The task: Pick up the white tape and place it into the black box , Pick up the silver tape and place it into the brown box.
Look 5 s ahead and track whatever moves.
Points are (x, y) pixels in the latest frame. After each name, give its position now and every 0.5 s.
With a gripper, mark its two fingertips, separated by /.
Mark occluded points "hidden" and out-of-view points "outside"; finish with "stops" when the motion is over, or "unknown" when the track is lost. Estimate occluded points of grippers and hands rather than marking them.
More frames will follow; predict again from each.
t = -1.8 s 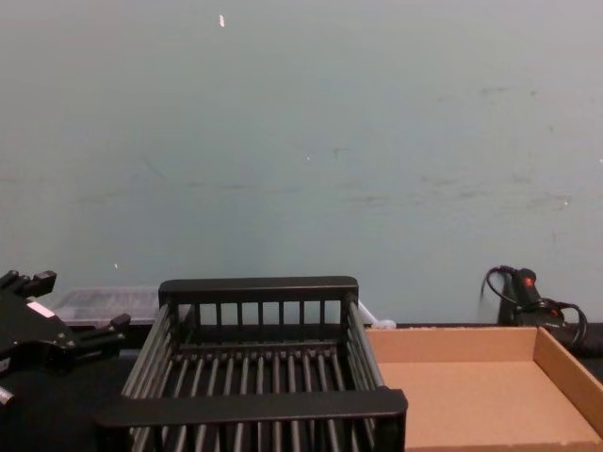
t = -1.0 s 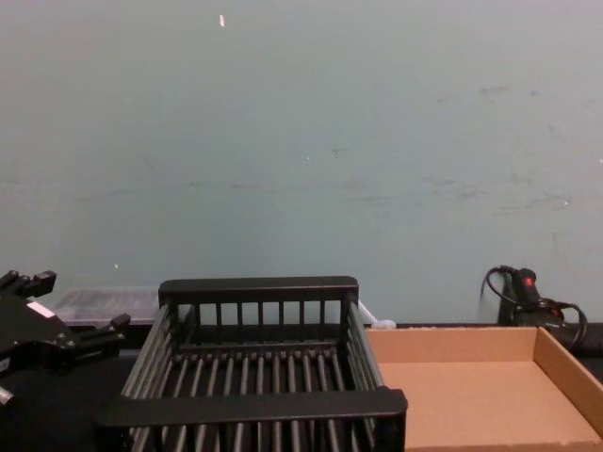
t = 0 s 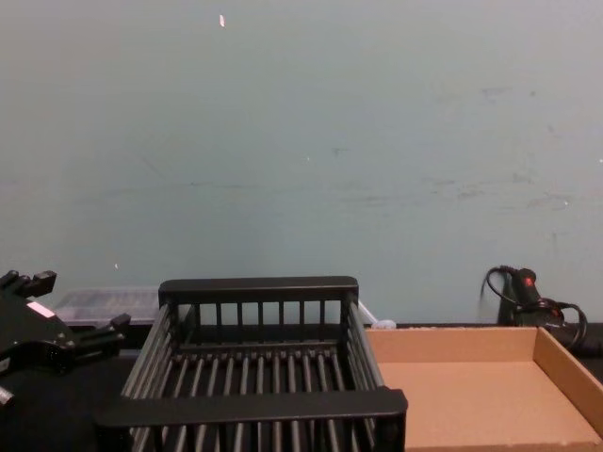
white tape roll: hidden hidden hidden hidden hidden (594, 450) (551, 410) (497, 372) (428, 345) (362, 331) (328, 329)
right gripper: outside outside outside outside outside outside outside (510, 341)/(519, 331) (440, 313)/(449, 303) (375, 299)/(383, 288) (340, 293)/(349, 281)

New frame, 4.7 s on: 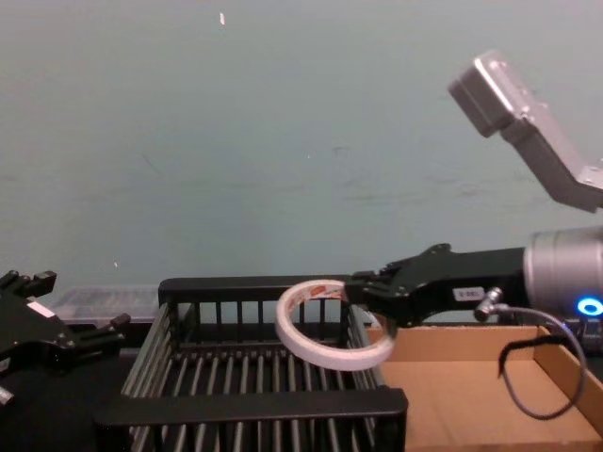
white tape roll: (335, 325) (322, 332) (310, 338) (306, 363) (308, 401) (309, 416) stops
right gripper: (349, 293)/(357, 282) (334, 293)/(344, 280) (320, 294)/(330, 279) (310, 298)/(331, 274) (301, 305)/(340, 266) (341, 327)/(385, 279) (413, 358)/(453, 305) (477, 393)/(512, 343) (510, 441)/(535, 428) outside outside

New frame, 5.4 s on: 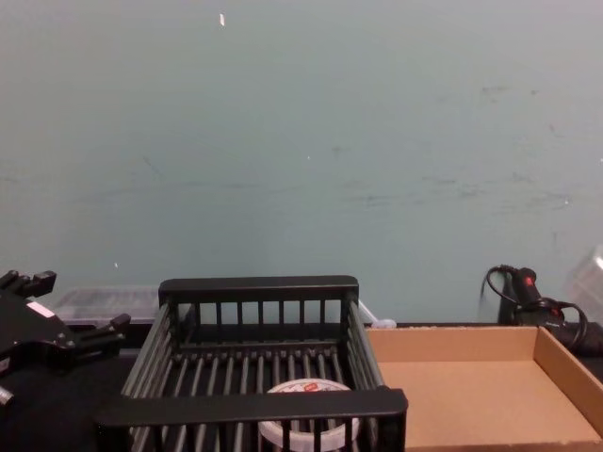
silver tape roll: hidden hidden hidden hidden hidden hidden hidden hidden hidden (492, 434) (497, 395)
right gripper: outside outside outside outside outside outside outside outside outside (491, 417)/(504, 401) (497, 377)/(509, 364)

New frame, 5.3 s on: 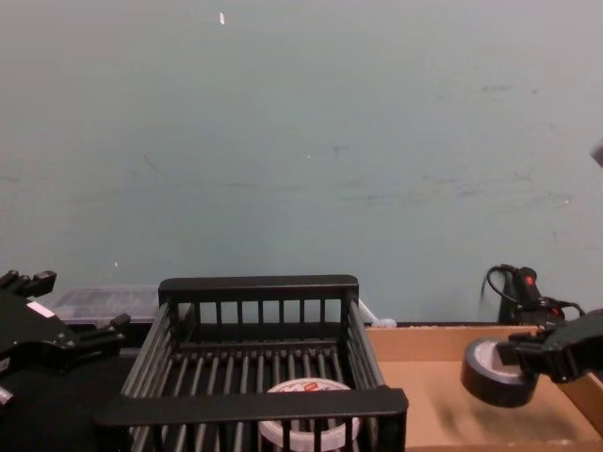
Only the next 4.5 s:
silver tape roll: (499, 372) (499, 372) (494, 402) (492, 413) stops
right gripper: (500, 353)/(513, 342) (499, 353)/(512, 342) (491, 359)/(516, 340) (483, 365)/(523, 336) (483, 360)/(531, 324) (515, 353)/(554, 317) (583, 363)/(601, 330) (590, 368)/(601, 335) stops

